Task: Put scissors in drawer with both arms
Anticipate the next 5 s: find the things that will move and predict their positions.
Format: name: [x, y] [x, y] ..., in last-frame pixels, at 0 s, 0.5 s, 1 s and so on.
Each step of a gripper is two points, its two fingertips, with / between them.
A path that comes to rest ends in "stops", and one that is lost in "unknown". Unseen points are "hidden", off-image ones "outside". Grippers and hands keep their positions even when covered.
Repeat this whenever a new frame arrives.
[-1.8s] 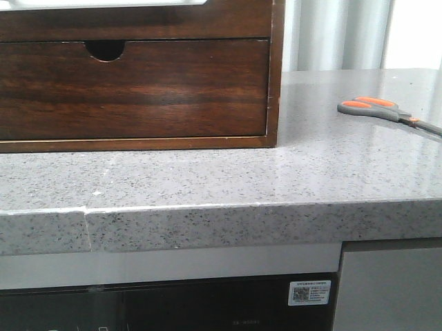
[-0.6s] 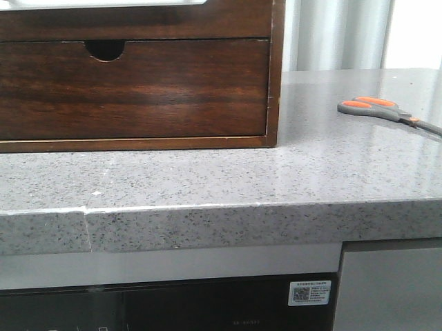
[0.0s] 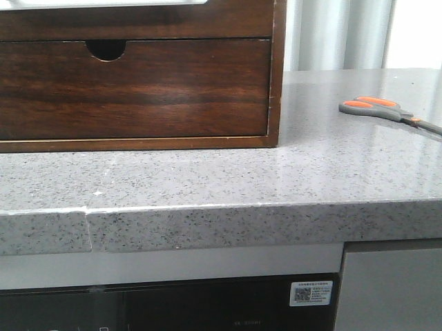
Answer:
wooden drawer with white handle: [136, 19] [136, 19] [136, 19] [136, 19] [136, 19] [136, 19] [136, 19] [135, 19] [139, 22] [142, 25] [144, 27]
left gripper: outside outside outside outside outside [61, 12]/[55, 0] [59, 8]/[54, 0] [39, 4]/[35, 0] outside outside outside

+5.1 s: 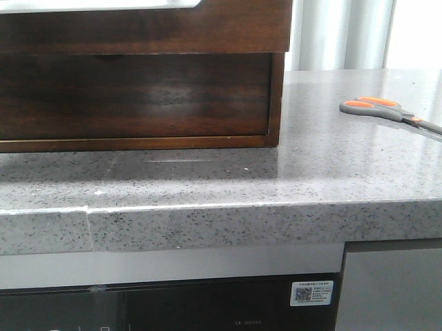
grey and orange scissors: [388, 112] [388, 112] [388, 112] [388, 112] [388, 112] [389, 111] [387, 112] [387, 90] hidden hidden hidden
right gripper: outside outside outside [407, 88]/[439, 83] [386, 113]/[416, 110] [389, 121]/[414, 117] [389, 121]/[410, 118] [389, 98]/[407, 96] outside outside outside

